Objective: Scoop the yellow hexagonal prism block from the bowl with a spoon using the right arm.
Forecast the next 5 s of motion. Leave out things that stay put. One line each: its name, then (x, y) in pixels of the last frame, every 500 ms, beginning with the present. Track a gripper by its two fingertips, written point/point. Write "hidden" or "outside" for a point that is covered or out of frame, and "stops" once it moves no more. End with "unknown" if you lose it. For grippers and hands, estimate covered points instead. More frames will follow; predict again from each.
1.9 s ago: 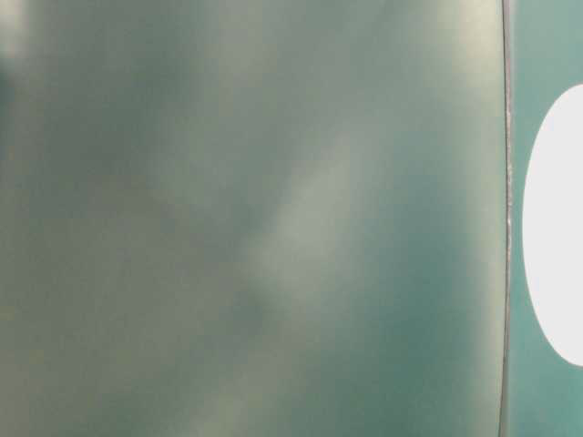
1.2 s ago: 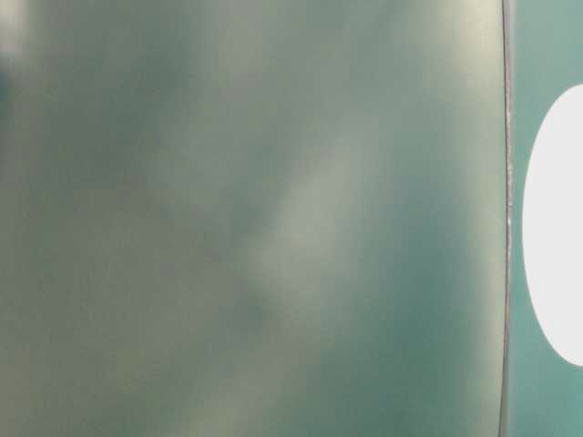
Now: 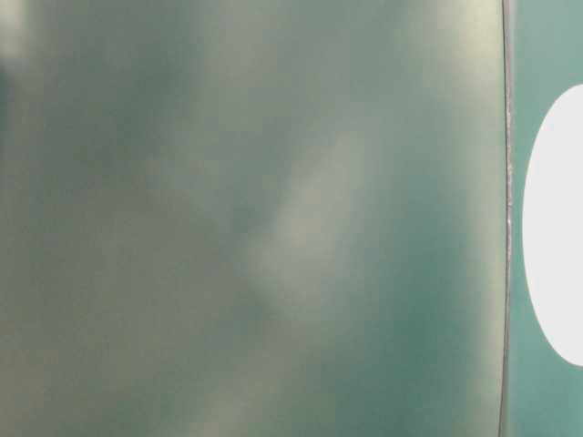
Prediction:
red plastic spoon: hidden hidden hidden (534, 32) (511, 39) (490, 67) (521, 107) (533, 122) (538, 121) (548, 97) (555, 126)
robot's right gripper: outside outside outside outside outside (423, 21)/(424, 39) (478, 81)/(474, 90) (507, 100)/(502, 110) (522, 97)/(517, 102) (563, 89)/(553, 94) (564, 130)/(553, 130)

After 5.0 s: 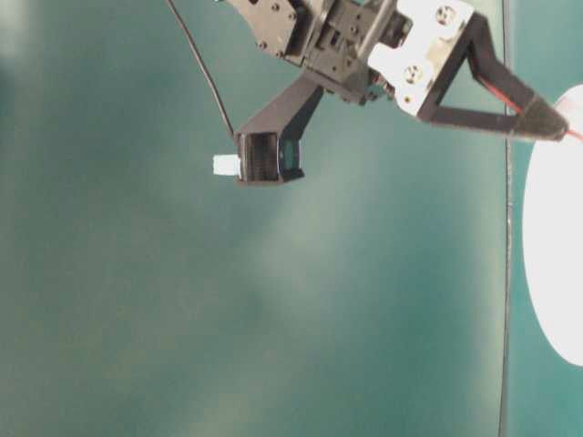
red plastic spoon: (556, 127) (560, 161) (561, 178) (561, 184) (561, 190) (562, 187) (563, 183) (567, 175) (534, 181) (457, 200) (414, 182)
yellow hexagonal block: hidden hidden hidden hidden (579, 275) (578, 272) (577, 269) (577, 267) hidden (458, 262) (411, 234)
robot's right gripper: (563, 133)/(552, 133) (550, 173)/(537, 168) (544, 188)/(529, 179) (552, 189)/(535, 180) (548, 194)/(531, 184) (547, 194)/(530, 184) (559, 184)/(539, 176) (551, 169)/(533, 161) (531, 170)/(516, 164) (394, 151)/(397, 149) (368, 132)/(374, 132)

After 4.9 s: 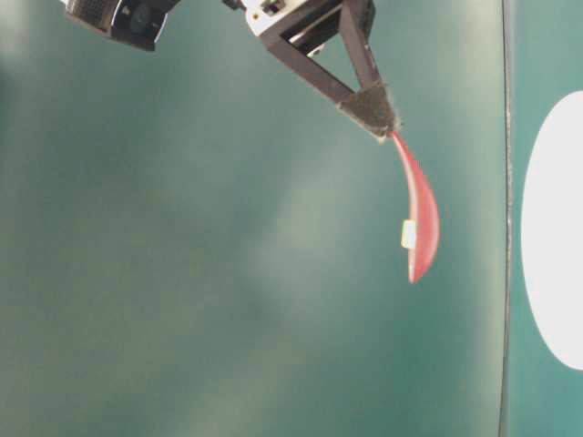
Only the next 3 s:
red plastic spoon: (414, 182) (414, 182) (387, 184) (371, 185) (371, 185) (371, 185) (386, 178)
yellow hexagonal block: (411, 234) (412, 234) (384, 236) (367, 238) (367, 238) (368, 238) (384, 231)
robot's right gripper: (368, 132)/(374, 132) (369, 131)/(374, 132) (352, 133)/(358, 135) (327, 133)/(335, 136) (326, 133)/(334, 136) (326, 134)/(334, 136) (339, 126)/(346, 130)

